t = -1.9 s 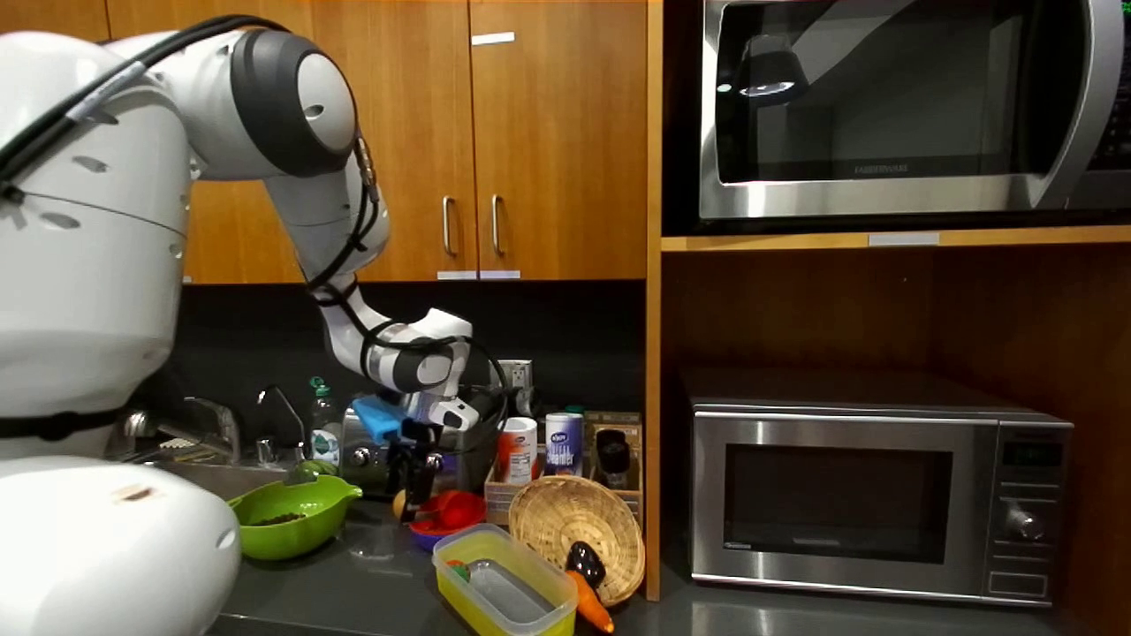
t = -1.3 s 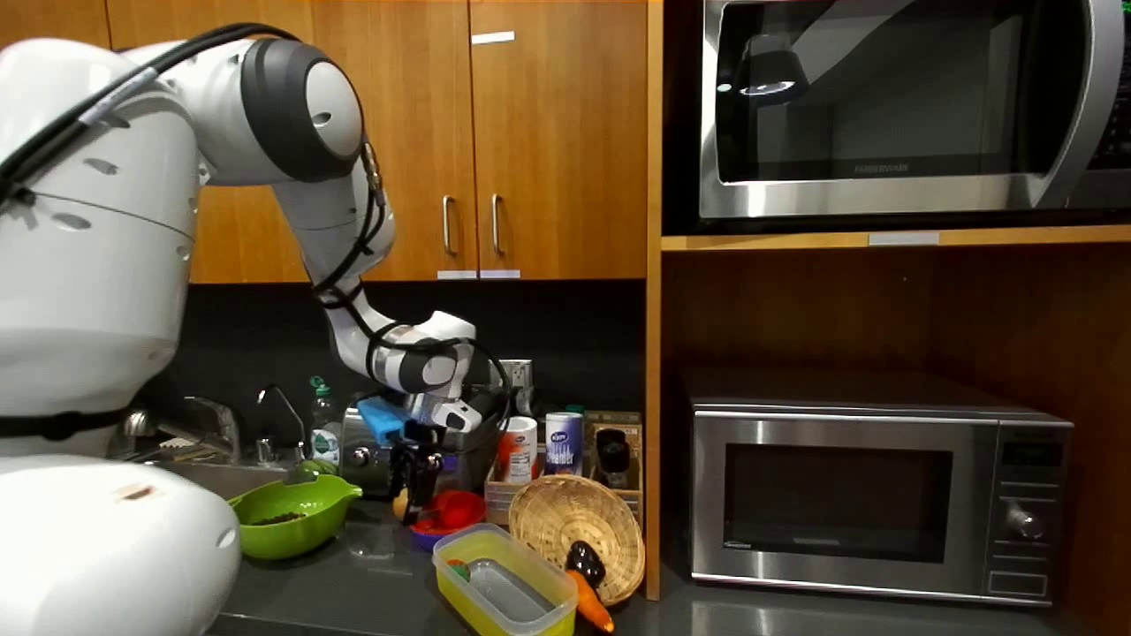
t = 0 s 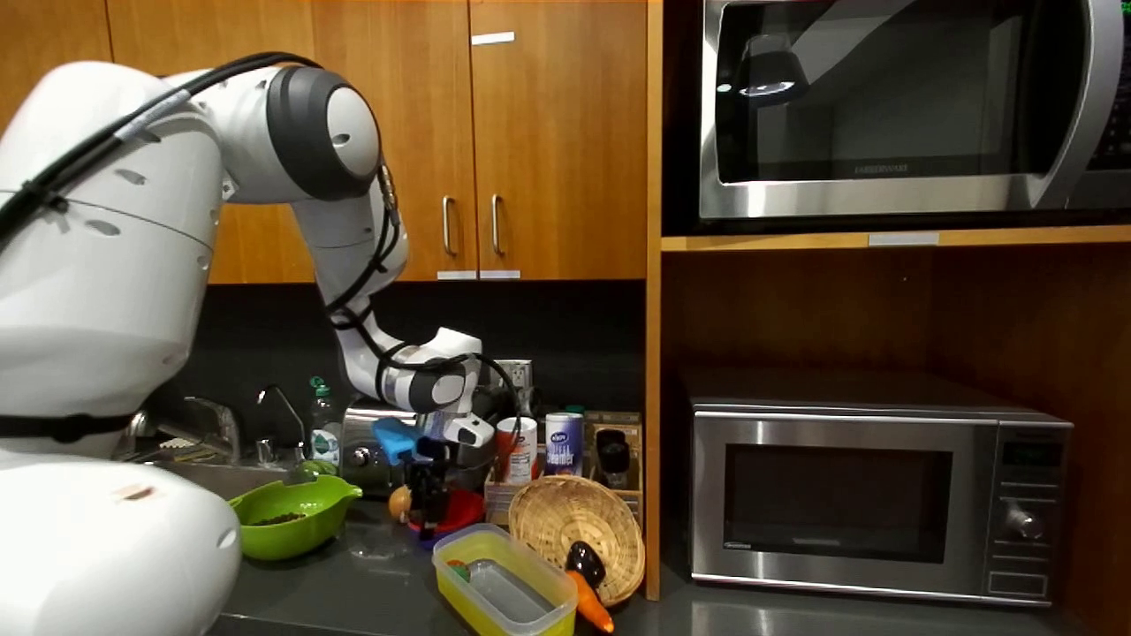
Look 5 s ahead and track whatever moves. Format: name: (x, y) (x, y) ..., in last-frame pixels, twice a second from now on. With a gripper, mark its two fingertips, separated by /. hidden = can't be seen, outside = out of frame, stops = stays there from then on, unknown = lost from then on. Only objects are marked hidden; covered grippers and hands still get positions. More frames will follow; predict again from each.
red and blue bowl: (445, 518) (429, 510) (407, 511) (386, 517) (381, 522) stops
red spatula with clear handle: (438, 514) (432, 503) (416, 500) (400, 501) (391, 511) (380, 532) stops
brown onion: (405, 504) (389, 502) (375, 501) (365, 501) (362, 504) (362, 504) (362, 504) hidden hidden hidden hidden
gripper: (426, 537)/(414, 518) (416, 533)/(413, 529) (403, 523)/(401, 519) (384, 515)/(382, 511) (380, 515)/(378, 511) (378, 517)/(376, 512) (378, 519)/(375, 512) (377, 544)/(367, 517) (367, 562)/(347, 527) (343, 575)/(308, 546) (358, 559)/(314, 537)

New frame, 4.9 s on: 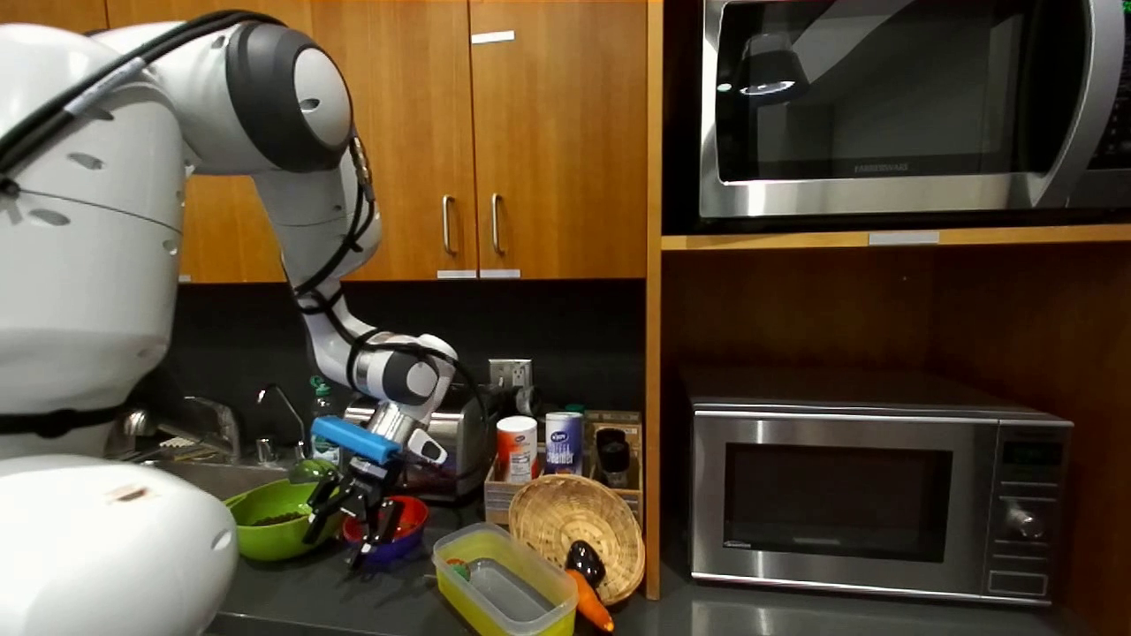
red spatula with clear handle: (380, 532) (380, 532) (380, 532) (380, 532) (380, 532) (380, 532) (378, 530) (373, 525) (368, 522) (357, 517) (340, 509)
gripper: (352, 568)/(311, 544) (370, 535)/(323, 516) (379, 540)/(329, 520) (380, 553)/(331, 531) (375, 562)/(330, 541) (361, 566)/(336, 554) (357, 562)/(339, 554) (351, 547)/(341, 542) (349, 541)/(339, 536) (344, 531)/(334, 527) (310, 523)/(300, 520)

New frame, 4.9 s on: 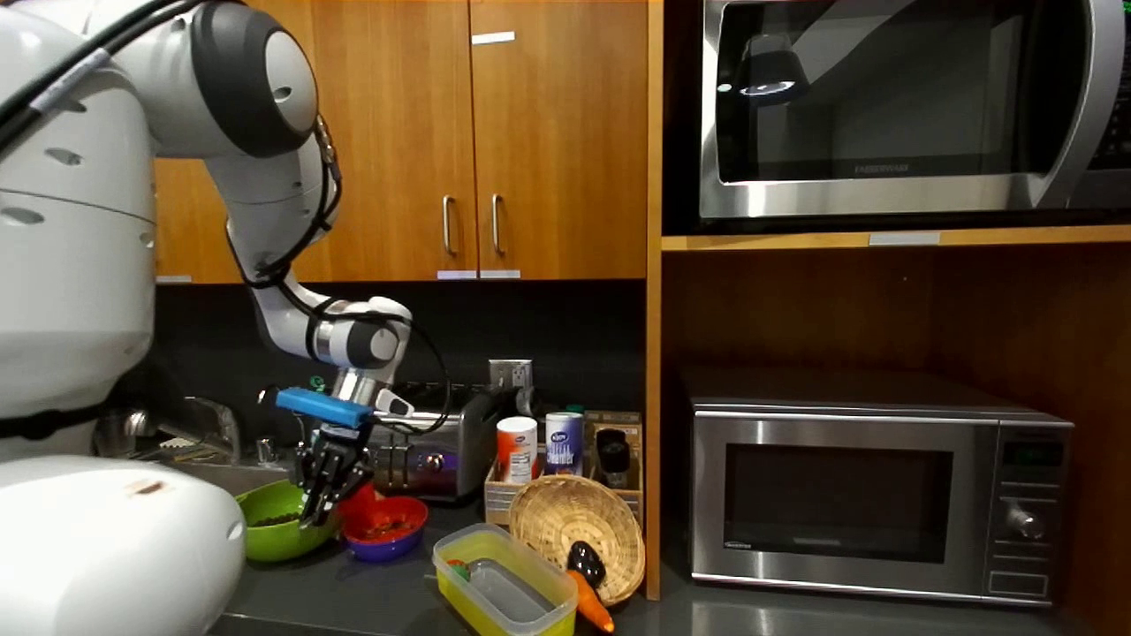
red spatula with clear handle: (341, 511) (335, 506) (329, 502) (327, 492) (327, 479) (322, 474) (310, 479) (301, 482) (298, 480) stops
gripper: (319, 524)/(309, 521) (296, 522)/(285, 519) (307, 521)/(295, 520) (314, 508)/(303, 508) (315, 491)/(303, 492) (310, 496)/(299, 496) (293, 496)/(281, 494) (284, 488)/(272, 485) (270, 479)/(258, 474) (286, 480)/(275, 475) (282, 478)/(271, 472)

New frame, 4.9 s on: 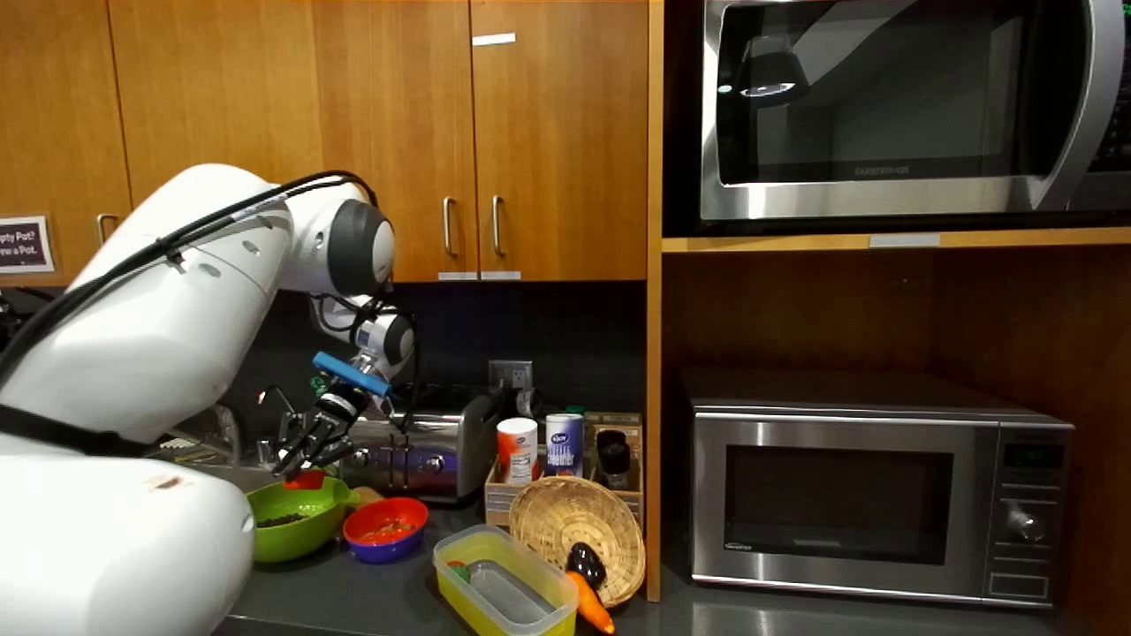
red spatula with clear handle: (295, 479) (272, 483) (271, 514) (261, 524) hidden hidden hidden hidden hidden (258, 528) (259, 528)
green mixing bowl: (285, 519) (285, 519) (285, 519) (280, 519) (270, 522) (260, 526) (249, 529) (239, 532) (247, 530) (256, 528) (256, 528)
gripper: (287, 479)/(276, 474) (260, 477)/(251, 470) (259, 512)/(251, 505) (239, 538)/(231, 532) (233, 547)/(225, 541) (235, 556)/(228, 549) (234, 564)/(226, 558) (225, 572)/(217, 566) (212, 564)/(205, 558) (209, 544)/(201, 539) (217, 533)/(209, 528)

